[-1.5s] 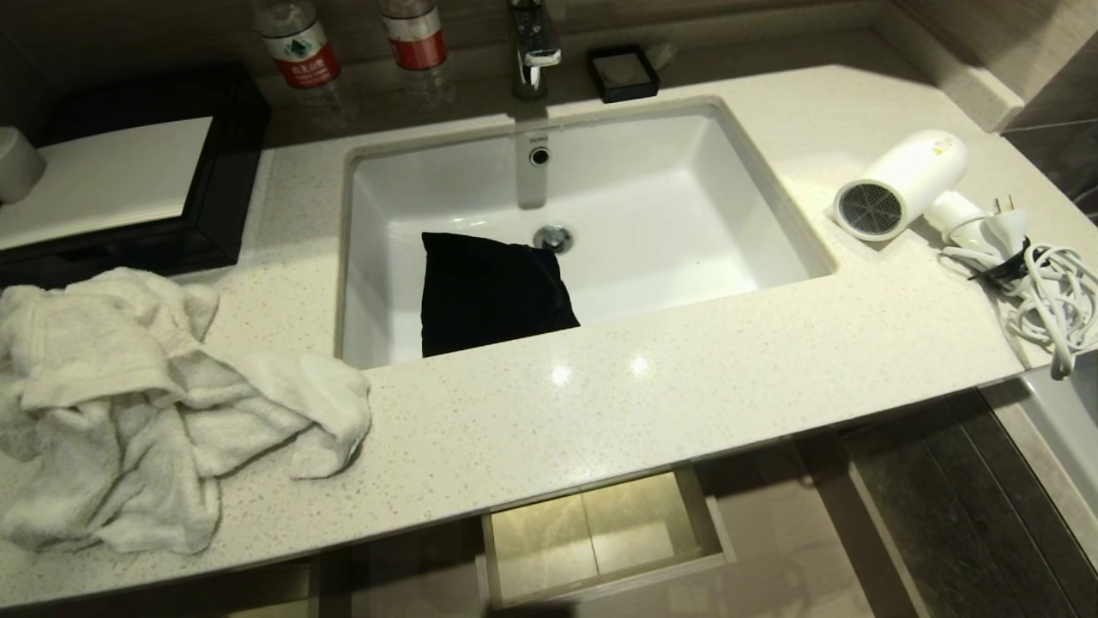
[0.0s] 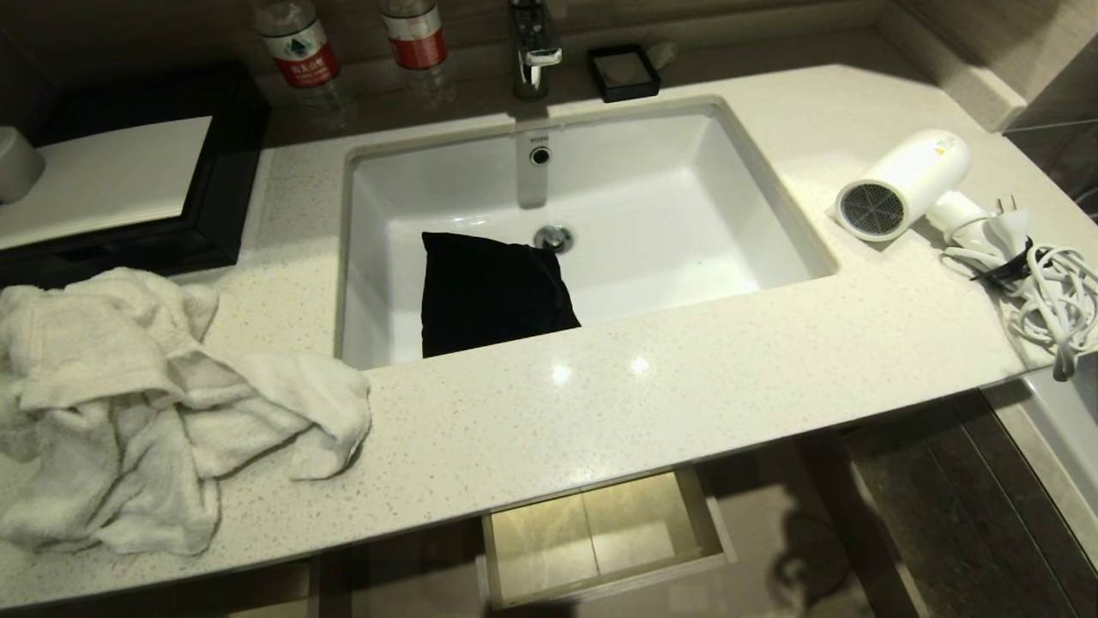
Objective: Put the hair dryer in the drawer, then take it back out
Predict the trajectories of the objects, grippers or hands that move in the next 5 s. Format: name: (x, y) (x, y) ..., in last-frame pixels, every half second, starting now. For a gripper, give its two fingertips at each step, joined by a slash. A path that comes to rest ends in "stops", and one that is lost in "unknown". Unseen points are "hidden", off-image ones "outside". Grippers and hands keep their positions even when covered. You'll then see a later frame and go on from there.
robot's right gripper: outside outside (1095, 278)/(1096, 277) outside (1091, 256)/(1093, 255) (1071, 267)/outside (1047, 272)/outside (1016, 279)/outside (998, 282)/(1083, 262) (982, 282)/(1064, 263) (970, 279)/(1050, 260)

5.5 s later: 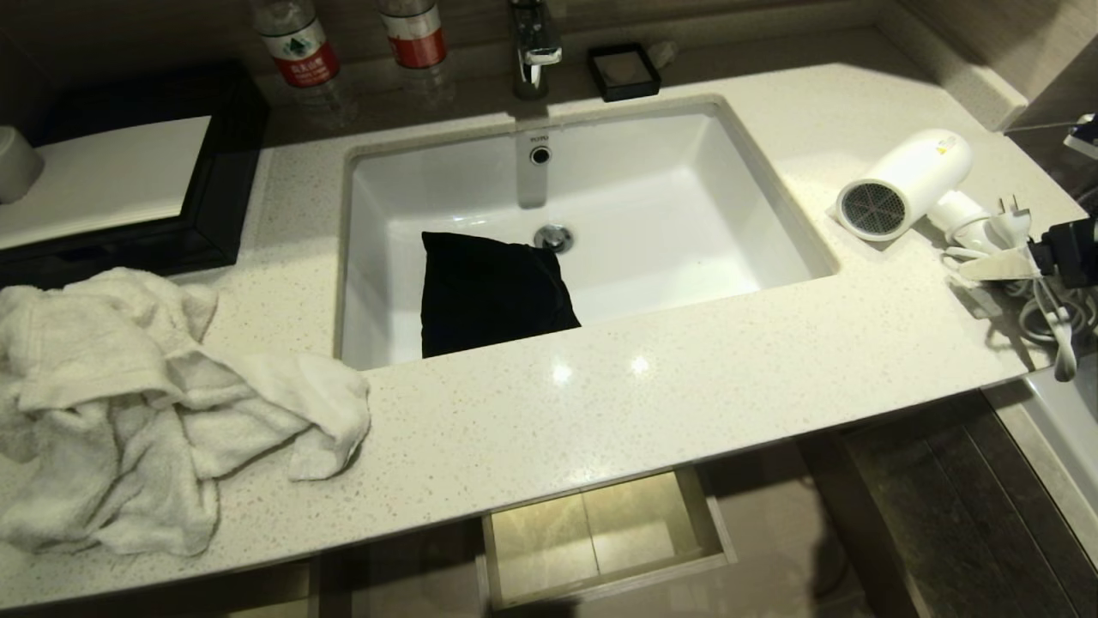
white hair dryer: (963, 227) (963, 227) (967, 227) (976, 221) (985, 217) (992, 219) (999, 221) (997, 248) (1000, 256) (1019, 289) (1037, 302)
robot's right gripper: (961, 278)/(1038, 259) (964, 279)/(1029, 263) (983, 273)/(1019, 264) (998, 264)/(1037, 254) (1021, 254)/(1063, 242) (1040, 267)/(1083, 254) (1048, 272)/(1091, 254) (1052, 298)/(1093, 279) (1061, 309)/outside (1085, 354)/outside outside

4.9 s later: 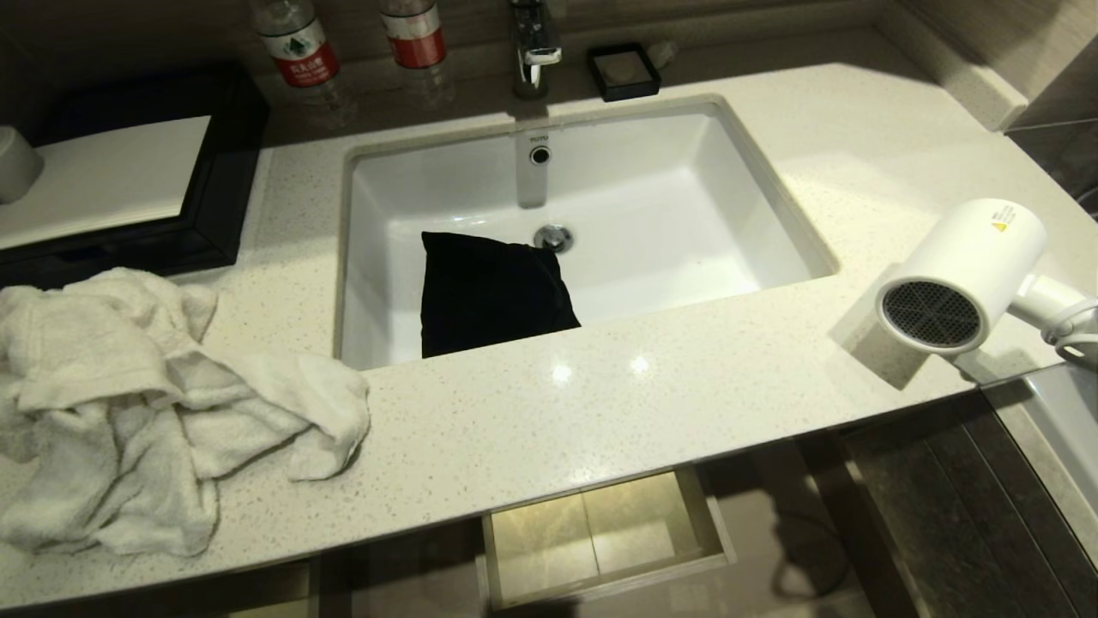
white hair dryer: (1036, 304) (1041, 297) (1048, 295) (1060, 298) (1068, 300) (1073, 304) (1074, 313) (1071, 314) (1066, 311) (1056, 316) (1021, 328)
light wooden drawer: (626, 567) (621, 555) (615, 536) (609, 505) (605, 471) (603, 450) (603, 441) (605, 431) (607, 425) (607, 429) (608, 434)
robot's right gripper: outside outside outside outside outside outside outside outside outside outside (1096, 383)/outside

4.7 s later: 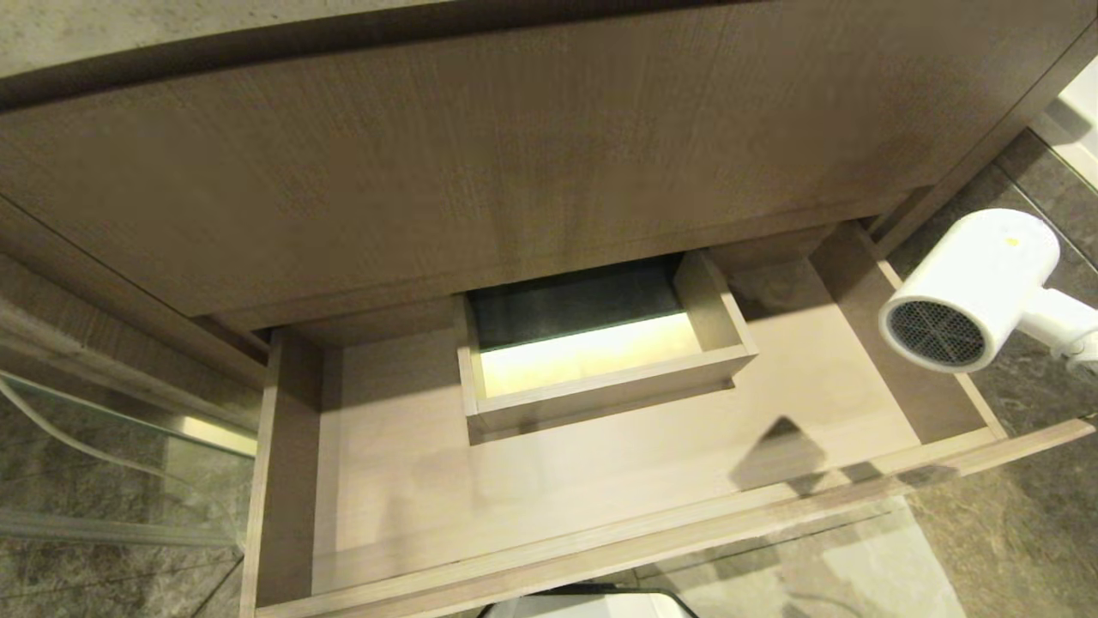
white hair dryer: (1050, 319) (996, 336) (941, 352) (881, 349) (847, 339) (826, 334) (813, 334) (807, 338) stops
robot's right gripper: outside (1070, 375)/outside (977, 383)/(1010, 372) (898, 367)/(924, 358) (866, 356)/(890, 347) (844, 350)/(866, 342) (826, 346)/(848, 337) (819, 354)/(840, 346) (813, 358)/(837, 348) (819, 346)/(857, 331) (882, 328)/(919, 317)

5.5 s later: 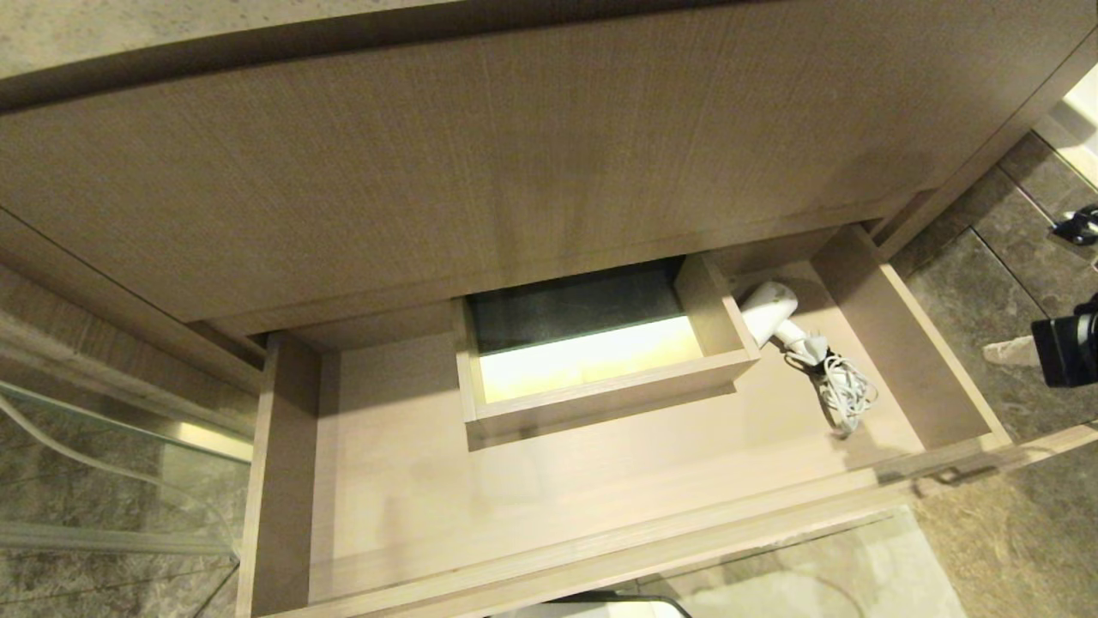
light wooden drawer: (609, 438) (609, 438) (609, 438) (609, 438) (608, 432) (596, 392) (585, 352) (576, 318) (575, 310) stops
robot's right gripper: (988, 359)/(990, 359) (1045, 428)/(1047, 428) (1056, 540)/(1058, 539) (984, 556)/(986, 555) (928, 507)/(930, 506) (902, 395)/(904, 395) (904, 325)/(906, 325) (924, 346)/(926, 345) (928, 346)/(930, 345) (949, 368)/(951, 368) (1023, 472)/(1026, 472)

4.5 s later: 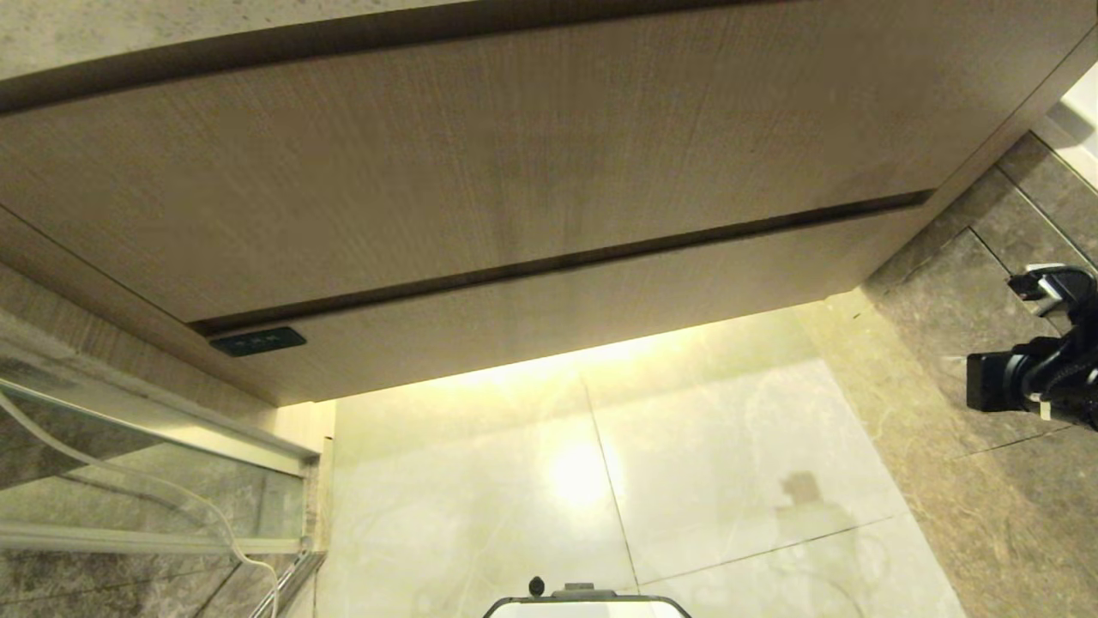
light wooden drawer: (573, 302) (573, 302) (573, 302) (573, 302) (573, 302) (573, 302) (573, 302) (591, 303) (667, 309) (712, 318) (721, 319)
robot's right gripper: (944, 366)/(946, 366) (1017, 463)/(1020, 463) (1072, 614)/(1075, 614) outside outside stops

